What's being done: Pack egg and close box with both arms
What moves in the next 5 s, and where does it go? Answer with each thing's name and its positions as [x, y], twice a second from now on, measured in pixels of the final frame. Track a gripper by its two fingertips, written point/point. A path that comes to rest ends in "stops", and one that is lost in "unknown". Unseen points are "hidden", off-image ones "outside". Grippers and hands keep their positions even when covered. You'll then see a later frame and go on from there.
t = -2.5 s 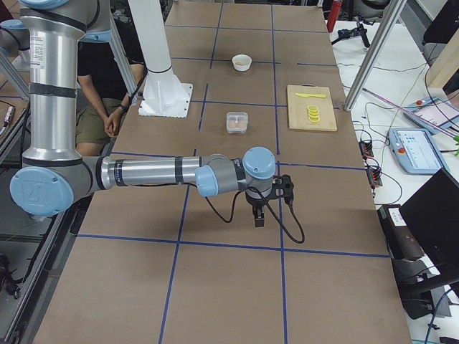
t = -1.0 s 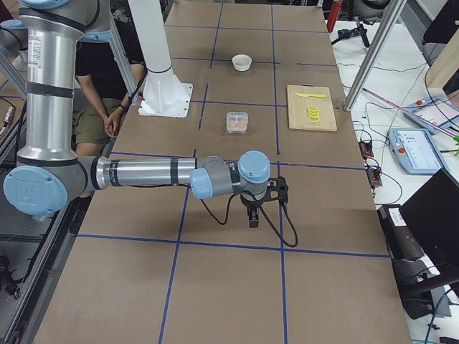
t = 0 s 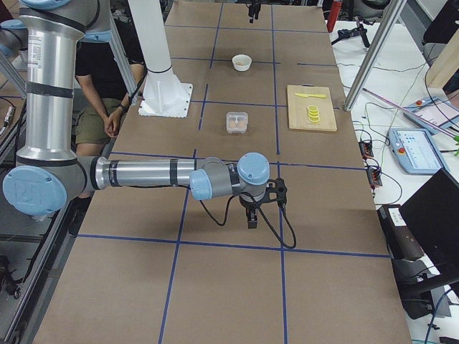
robot's left gripper: [255, 21]/[250, 24] [249, 41]/[245, 44] [249, 52]/[245, 54] [247, 57]/[243, 60] [241, 61]/[238, 64] [240, 63]/[237, 66] stops

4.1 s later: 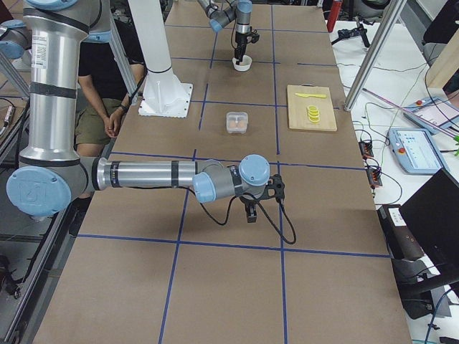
brown egg: [242, 64] [242, 64] [242, 64] [242, 64] [242, 64] [242, 63] [245, 66] [248, 69] [250, 72] [241, 96] [236, 109]
robot's left gripper: [239, 64]/[236, 67] [241, 64]/[237, 67] [240, 65]/[237, 68] [241, 65]/[237, 68] [241, 65]/[238, 68] [241, 65]/[238, 68] [242, 62]/[239, 65] [250, 55]/[248, 57] [250, 72]/[249, 75] [237, 99]/[239, 102] [236, 112]/[239, 115]

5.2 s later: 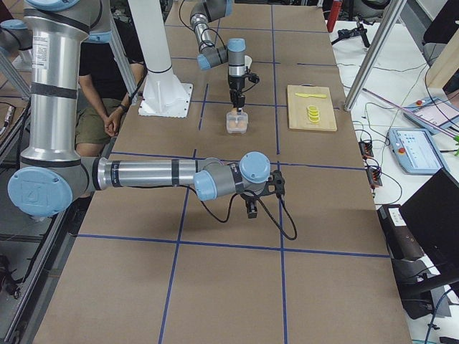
robot's left gripper: [235, 114]/[238, 116] [233, 114]/[236, 117] [233, 114]/[236, 116] [232, 110]/[237, 114] [243, 93]/[246, 96] [265, 62]/[265, 67] [275, 32]/[273, 37] [277, 20]/[274, 25] [273, 8]/[269, 14] outside/[266, 3] outside
robot's right gripper: [247, 189]/[250, 212] [247, 189]/[250, 212] [247, 188]/[250, 211] [247, 188]/[250, 211] [250, 177]/[252, 199] [256, 146]/[256, 165] [243, 116]/[241, 130] [237, 85]/[234, 99] [255, 72]/[250, 89] [272, 95]/[269, 114] [279, 139]/[281, 161]

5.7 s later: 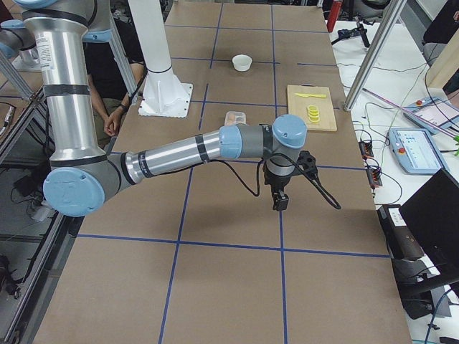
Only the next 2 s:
robot's right gripper: [268, 184]/[277, 207] [264, 187]/[271, 210] [264, 182]/[272, 205] [263, 178]/[272, 201] [260, 182]/[267, 205]

